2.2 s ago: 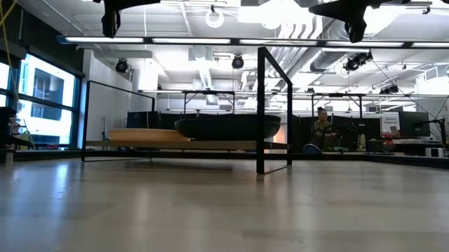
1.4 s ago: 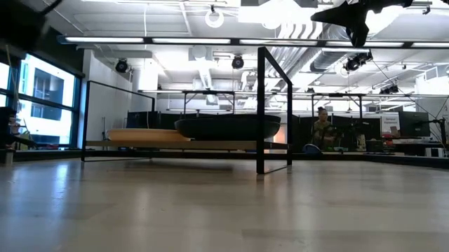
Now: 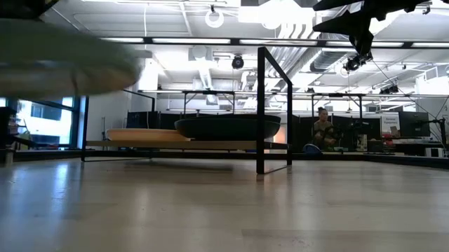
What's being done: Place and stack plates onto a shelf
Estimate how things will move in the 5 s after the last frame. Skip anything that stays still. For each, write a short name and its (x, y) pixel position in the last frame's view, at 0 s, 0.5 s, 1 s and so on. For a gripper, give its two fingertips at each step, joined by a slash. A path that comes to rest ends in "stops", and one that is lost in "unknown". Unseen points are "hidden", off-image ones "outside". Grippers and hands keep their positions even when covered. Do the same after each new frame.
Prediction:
light green plate: (51, 59) (150, 71) (163, 97) (155, 109) (148, 121) (146, 128) stops
robot's left gripper: outside (112, 83)/(112, 82) (126, 107)/(126, 107) (111, 114)/(111, 114) (111, 111)/(114, 110) (109, 101)/(119, 96) (135, 46)/(142, 35) (99, 107)/(99, 107) (103, 108)/(103, 108) (109, 116)/(109, 116) (109, 122)/(109, 122)
robot's right gripper: (314, 12)/(314, 28) (314, 14)/(315, 30) (315, 16)/(316, 32) (315, 17)/(316, 34) (315, 17)/(316, 34) (315, 17)/(316, 34) outside/(310, 10) outside/(309, 13) stops

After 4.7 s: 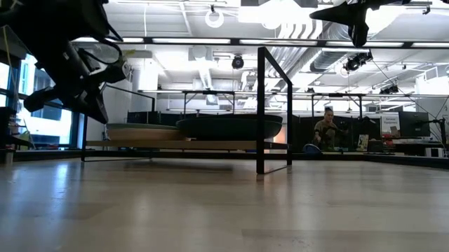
robot's left gripper: (108, 120)/(108, 120) (120, 97)/(120, 97) outside outside (137, 2)/(137, 2) (127, 29)/(127, 29) (129, 38)/(129, 38) (129, 37)/(129, 37) (128, 37)/(128, 37) (123, 56)/(123, 56) (121, 59)/(121, 59)
robot's right gripper: outside/(309, 15) outside/(308, 8) outside outside outside outside outside outside (354, 5)/(354, 5) (355, 2)/(355, 2) (356, 7)/(356, 7)

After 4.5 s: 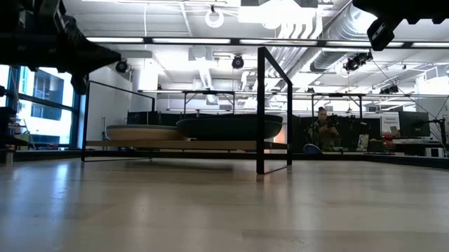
robot's right gripper: (355, 2)/(355, 2) (356, 7)/(356, 7) (355, 34)/(355, 34) (357, 55)/(357, 55) (356, 59)/(356, 59) stops

